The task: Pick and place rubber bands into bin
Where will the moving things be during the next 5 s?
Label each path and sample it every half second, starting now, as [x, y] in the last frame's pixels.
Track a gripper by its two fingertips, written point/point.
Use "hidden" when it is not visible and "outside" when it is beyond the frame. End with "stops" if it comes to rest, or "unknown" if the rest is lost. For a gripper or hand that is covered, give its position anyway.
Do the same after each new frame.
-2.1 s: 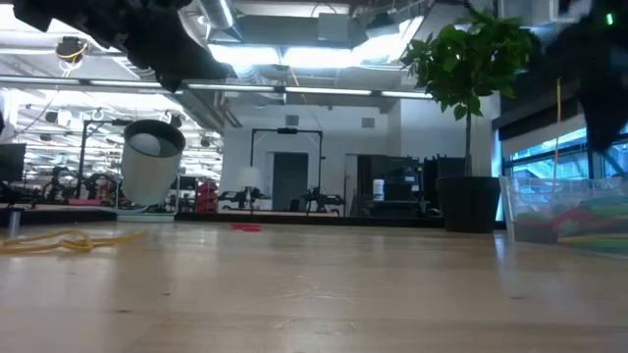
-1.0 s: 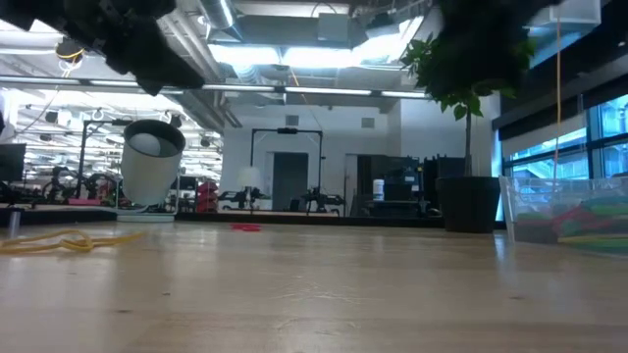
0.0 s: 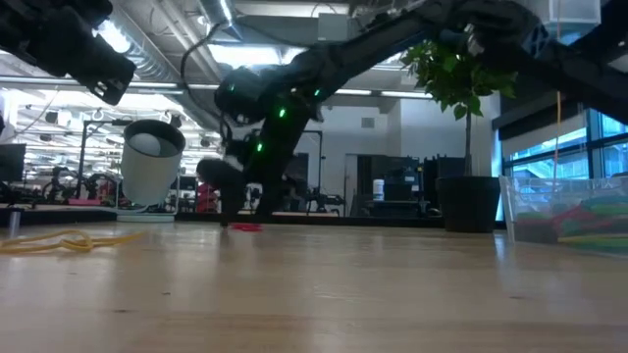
red rubber band: [246, 227] [286, 207] [350, 172] [500, 109] [585, 154] [584, 205] [579, 212] [575, 218] stops
yellow rubber band: [67, 241] [67, 241] [67, 241] [67, 241] [67, 241] [67, 241] [67, 242] [68, 242] [158, 194] [373, 106] [543, 108]
robot's left gripper: [134, 70]/[134, 70] [136, 74]/[136, 74] [165, 82]/[165, 82] [222, 71]/[222, 71] [254, 80]/[254, 80] [244, 102]/[244, 102] [127, 167]/[120, 160] [81, 251]/[64, 258] [179, 174]/[179, 174] [380, 47]/[380, 46] [547, 63]/[548, 63]
robot's right gripper: [223, 217]/[253, 216] [252, 250]/[254, 249] [322, 146]/[322, 146] [501, 63]/[501, 63] outside outside outside [626, 141]/outside [626, 139]/outside [603, 83]/[600, 105] outside

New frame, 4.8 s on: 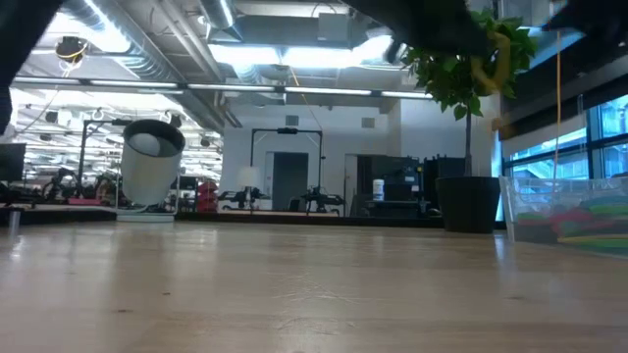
yellow rubber band: [498, 80] [610, 149] [606, 222] stops
robot's left gripper: [484, 50]/[484, 50] [601, 104]/[605, 103] [524, 105]/[544, 91] [422, 82]/[422, 82] [263, 78]/[263, 78] [196, 80]/[196, 80] [161, 65]/[161, 65] [159, 69]/[159, 69] [160, 79]/[160, 78] stops
robot's right gripper: [559, 1]/[551, 29] outside outside outside/[543, 2] outside/[536, 13] outside/[534, 19] outside/[534, 20] outside/[534, 20] outside/[532, 22] [526, 5]/[510, 20] outside/[492, 18]

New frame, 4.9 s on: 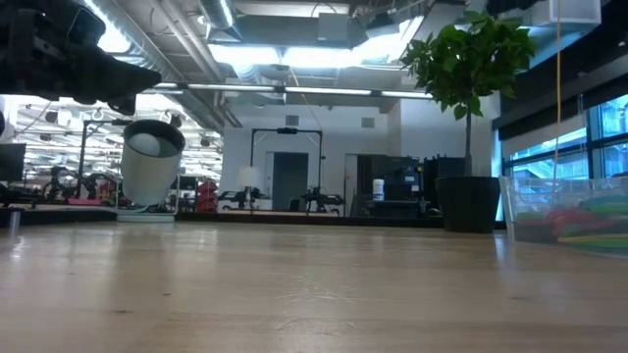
robot's right gripper: outside/[492, 10] [549, 17]/[517, 41] outside/[626, 166] outside outside [525, 68]/[524, 68] [604, 132]/[604, 133] outside outside/[605, 148] [531, 74]/[529, 75] [545, 53]/[545, 54]

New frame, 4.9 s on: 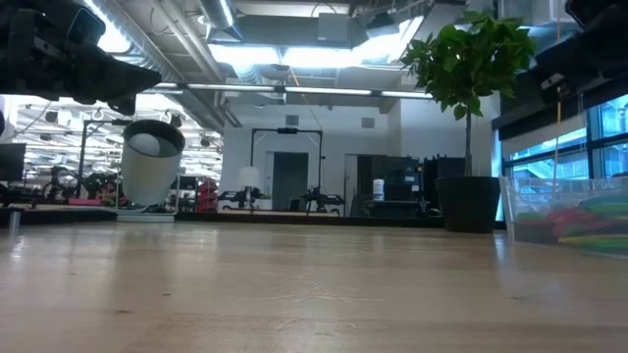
robot's right gripper: [541, 59]/[541, 59] [541, 36]/[540, 36] [524, 27]/[524, 27] [518, 73]/[518, 73] stops

